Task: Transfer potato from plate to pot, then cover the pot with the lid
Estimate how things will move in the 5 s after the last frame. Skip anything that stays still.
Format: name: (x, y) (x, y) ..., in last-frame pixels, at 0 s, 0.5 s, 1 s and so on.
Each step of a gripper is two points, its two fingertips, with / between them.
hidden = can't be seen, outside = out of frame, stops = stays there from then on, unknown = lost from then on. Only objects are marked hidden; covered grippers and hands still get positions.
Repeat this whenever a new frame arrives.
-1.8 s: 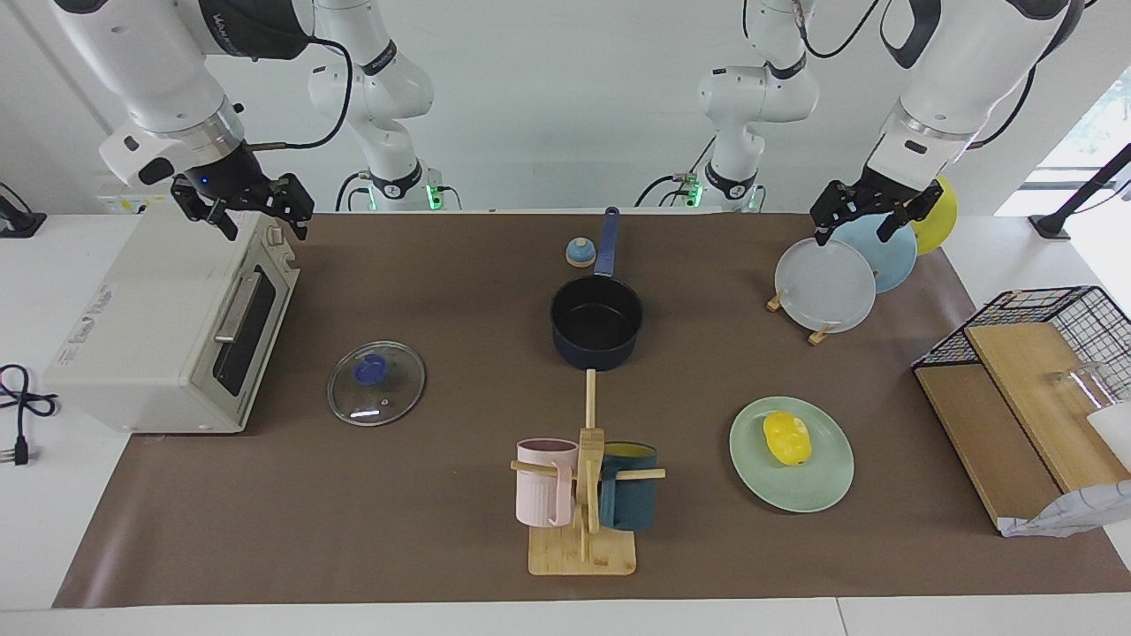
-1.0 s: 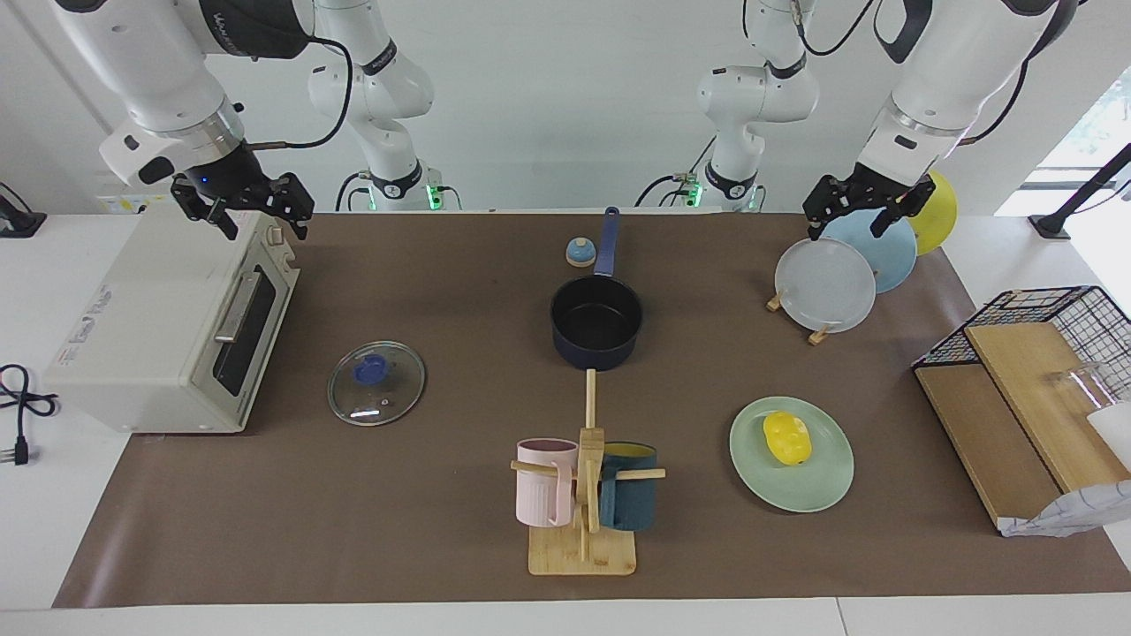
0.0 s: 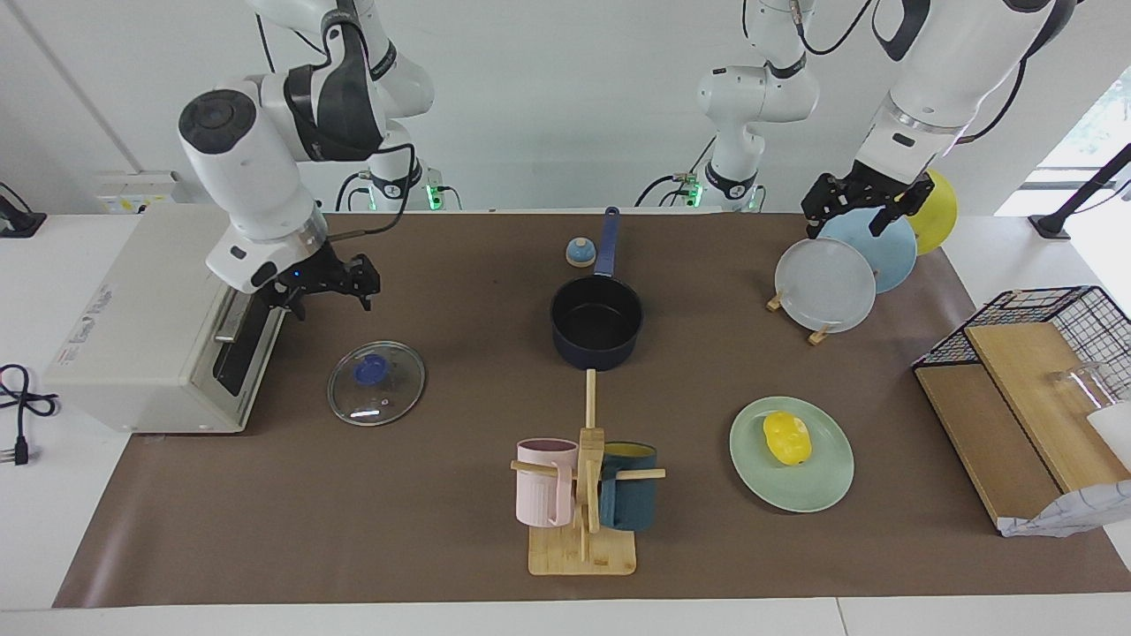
yellow potato: (786, 436) (786, 436) (786, 436) (786, 436) (787, 437) (788, 439) (789, 440) (792, 439) (782, 395) (724, 312) (646, 306)
glass lid with blue knob: (376, 383) (376, 383) (376, 383) (376, 383) (376, 383) (376, 383) (376, 382) (374, 372) (368, 344) (365, 317) (373, 317)
robot's left gripper: (816, 235)/(873, 232) (816, 252)/(874, 250) (794, 366)/(848, 364) (786, 421)/(838, 420) (777, 437)/(828, 435) (773, 442)/(822, 439) (766, 443)/(815, 441) (771, 446)/(805, 444) (785, 413)/(821, 411) (676, 303)/(713, 301) (599, 317)/(632, 319)
robot's right gripper: (303, 313)/(364, 305) (330, 352)/(386, 343) (347, 366)/(400, 357) (348, 377)/(398, 366) (348, 379)/(396, 368) (355, 379)/(390, 371) (355, 378)/(390, 369) (355, 375)/(389, 365) (345, 333)/(385, 321) (341, 311)/(382, 299) (351, 311)/(391, 298)

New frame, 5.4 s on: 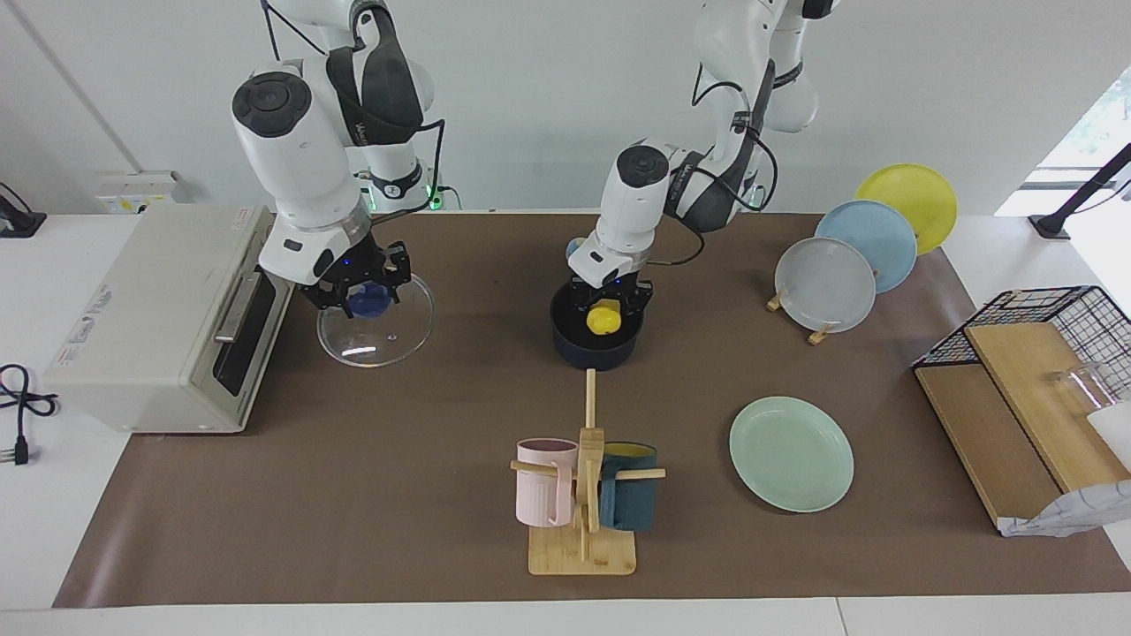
glass lid with blue knob: (375, 320) (373, 320) (377, 319) (400, 314) (496, 299) (575, 297) (591, 306) stops
robot's left gripper: (585, 319)/(617, 322) (578, 328)/(609, 331) (577, 326)/(609, 329) (618, 300)/(670, 301) (802, 291)/(859, 291) (850, 267)/(910, 266) (844, 259)/(902, 258) (838, 248)/(896, 248) stops
robot's right gripper: (352, 313)/(393, 300) (350, 314)/(390, 301) (352, 314)/(393, 301) (370, 310)/(410, 298) (486, 284)/(525, 277) (573, 295)/(608, 288) (582, 303)/(615, 296) (581, 304)/(613, 297) (583, 307)/(615, 299) (572, 310)/(618, 300) (538, 295)/(592, 288)

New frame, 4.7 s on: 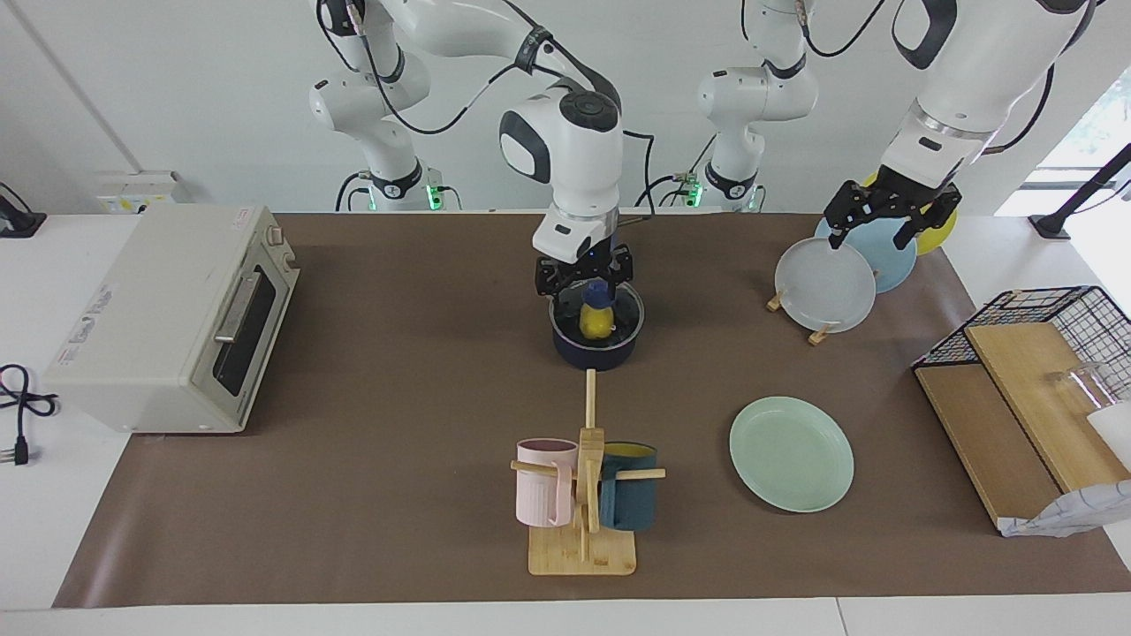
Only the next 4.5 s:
robot's right gripper: (559, 307)/(609, 299) (507, 282)/(565, 278) (341, 245)/(405, 245) (308, 247)/(371, 245) (278, 245)/(342, 244) (262, 243)/(326, 244) (246, 248)/(309, 250) (238, 247)/(301, 250) (242, 247)/(305, 249) (237, 230)/(301, 232)

